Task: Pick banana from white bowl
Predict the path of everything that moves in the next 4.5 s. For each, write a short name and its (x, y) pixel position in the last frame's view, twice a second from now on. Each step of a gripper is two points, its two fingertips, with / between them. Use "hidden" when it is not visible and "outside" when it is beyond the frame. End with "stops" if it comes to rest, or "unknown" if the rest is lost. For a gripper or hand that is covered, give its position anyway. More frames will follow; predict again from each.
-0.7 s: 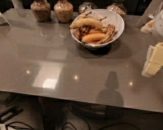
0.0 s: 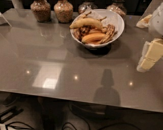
robot gripper: (140, 70)/(138, 26) (119, 52)/(120, 9) (111, 44)/(112, 2) (107, 41)/(108, 3) (100, 36)/(101, 7) (93, 30)/(95, 11) (91, 29)/(91, 14) (90, 29)/(90, 17) (91, 27)/(92, 18) (92, 27)/(93, 17)

